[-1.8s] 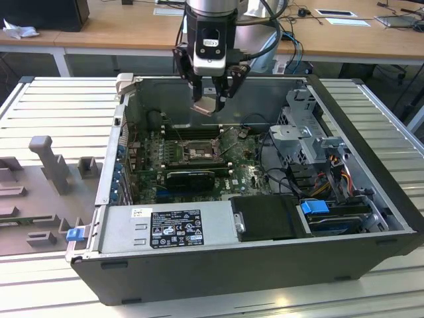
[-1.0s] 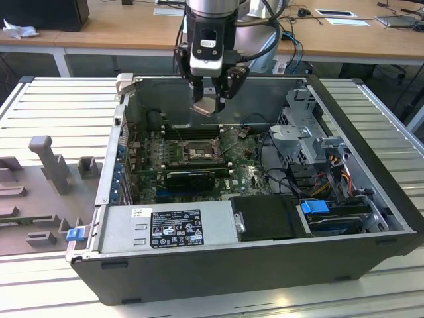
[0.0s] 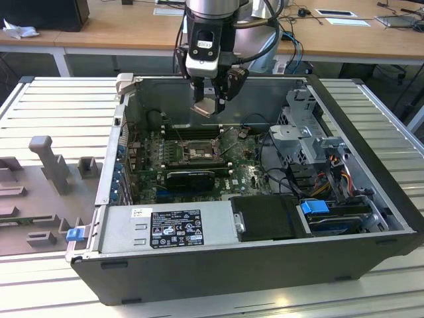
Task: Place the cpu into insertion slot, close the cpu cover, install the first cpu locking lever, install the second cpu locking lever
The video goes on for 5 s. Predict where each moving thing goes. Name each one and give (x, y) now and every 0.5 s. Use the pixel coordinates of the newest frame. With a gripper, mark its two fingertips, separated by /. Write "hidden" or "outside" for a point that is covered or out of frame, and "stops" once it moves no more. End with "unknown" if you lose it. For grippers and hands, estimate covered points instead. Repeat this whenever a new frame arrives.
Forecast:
silver CPU chip: (205, 107) (205, 108) (205, 108) (205, 110) (205, 111) (205, 113) (205, 114) (205, 114) (205, 115) (205, 117) (205, 119)
gripper: (218, 112)/(201, 103) (218, 113)/(201, 103) (218, 114)/(202, 103) (218, 115)/(202, 105) (218, 117)/(202, 107) (218, 118)/(202, 108) (217, 119)/(202, 109) (217, 120)/(202, 109) (217, 122)/(203, 111) (217, 123)/(204, 112) (217, 126)/(204, 114)

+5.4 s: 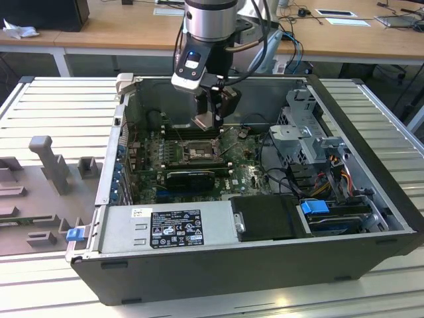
silver CPU chip: (205, 121) (205, 122) (205, 123) (205, 124) (205, 125) (205, 126) (205, 127) stops
gripper: (216, 127)/(204, 115) (216, 128)/(204, 117) (216, 129)/(204, 118) (216, 130)/(204, 118) (216, 132)/(204, 119) (216, 133)/(204, 121) (215, 134)/(204, 121) (215, 135)/(204, 123) stops

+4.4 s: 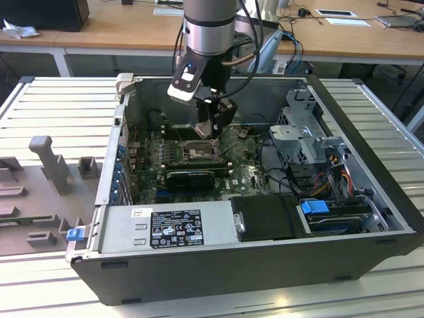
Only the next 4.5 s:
gripper: (215, 136)/(204, 124) (215, 138)/(206, 125) (214, 139)/(206, 126) (214, 140)/(206, 127) (214, 141)/(206, 128) (214, 142)/(206, 128) (213, 143)/(206, 129) stops

